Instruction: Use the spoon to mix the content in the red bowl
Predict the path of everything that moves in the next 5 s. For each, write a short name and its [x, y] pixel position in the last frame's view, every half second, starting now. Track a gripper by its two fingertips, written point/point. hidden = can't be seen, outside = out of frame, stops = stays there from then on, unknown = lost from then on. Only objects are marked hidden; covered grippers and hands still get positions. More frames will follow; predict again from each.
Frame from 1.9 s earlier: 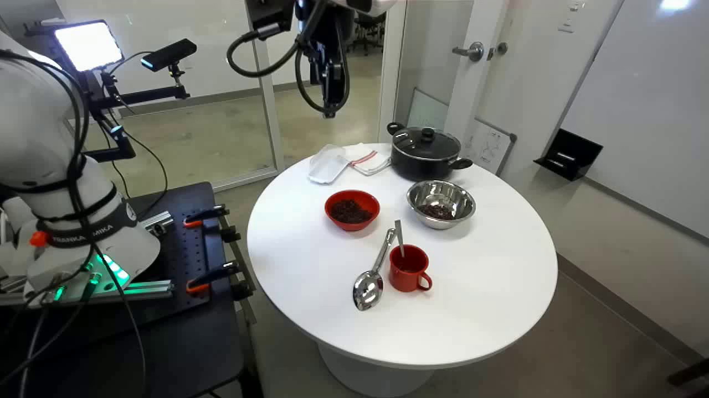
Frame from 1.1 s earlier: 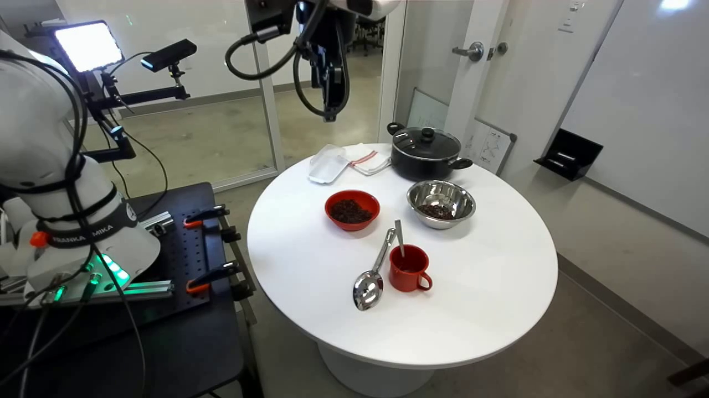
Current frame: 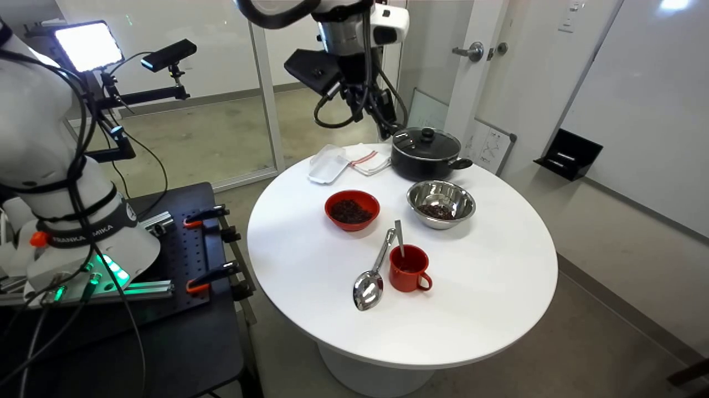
gripper: [386, 140]/[361, 123] [407, 158]/[378, 150] [404, 168]/[379, 159] [400, 165]/[383, 153] [406, 172]/[391, 164] [380, 170]/[368, 166] [375, 185]/[364, 180] [371, 209]/[358, 201] [377, 209]/[360, 202] [382, 202]/[362, 197] [399, 201]/[379, 196]

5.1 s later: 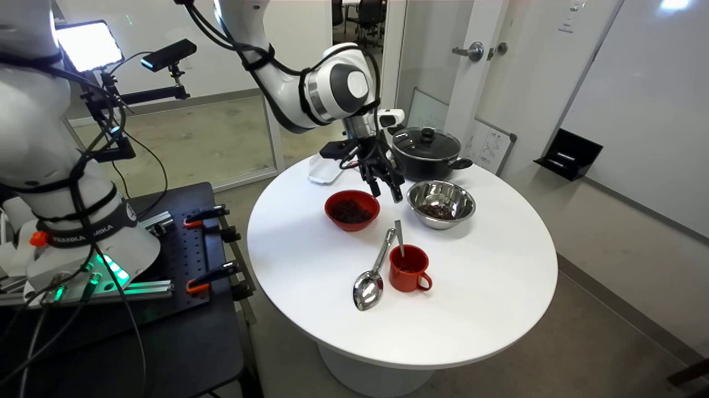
gripper: [399, 201]/[379, 196] [403, 204]/[382, 199] [407, 215]/[389, 208] [416, 223]/[397, 214] [413, 228]/[394, 219] [410, 232]/[391, 223] [406, 236]/[392, 228] [404, 236]/[391, 229] [404, 234]/[393, 229] [402, 231]/[401, 230] [404, 229]/[403, 228]

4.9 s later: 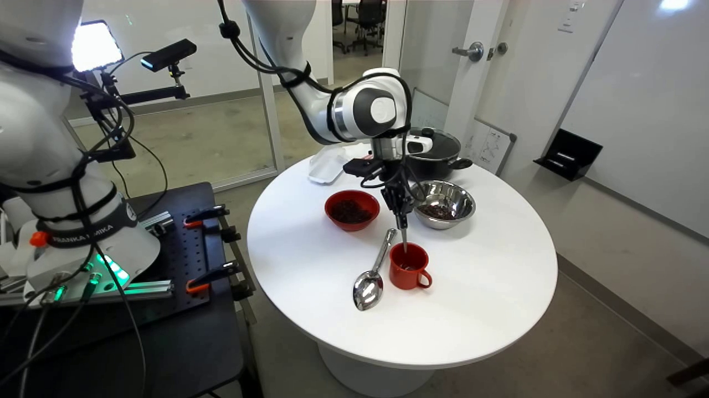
small metal spoon: [405, 245] [409, 240] [402, 221] [395, 200] [375, 179] [352, 175] [341, 186] [340, 190] [346, 191] [351, 194] [359, 196]
gripper: [404, 229]/[403, 228] [406, 223]/[405, 223] [410, 198]/[409, 197] [391, 176]/[390, 176] [377, 157]/[376, 156] [355, 158]/[353, 157] [345, 170]/[344, 169] [345, 174]/[343, 173] [349, 176]/[347, 175] [353, 179]/[351, 179] [359, 182]/[358, 181]

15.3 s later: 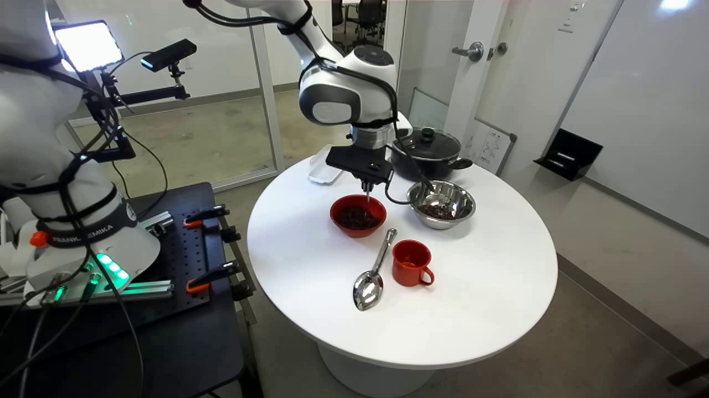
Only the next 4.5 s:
small metal spoon: [368, 203] [359, 206] [349, 204] [351, 200] [359, 197] [368, 193] [382, 177] [398, 172] [414, 185] [416, 205]
gripper: [369, 191]/[367, 191] [365, 195]/[364, 195] [350, 193]/[349, 192] [350, 188]/[349, 187] [364, 187]/[362, 186] [368, 182]/[367, 182] [382, 160]/[380, 160] [399, 154]/[398, 154] [417, 167]/[416, 166] [421, 190]/[420, 189]

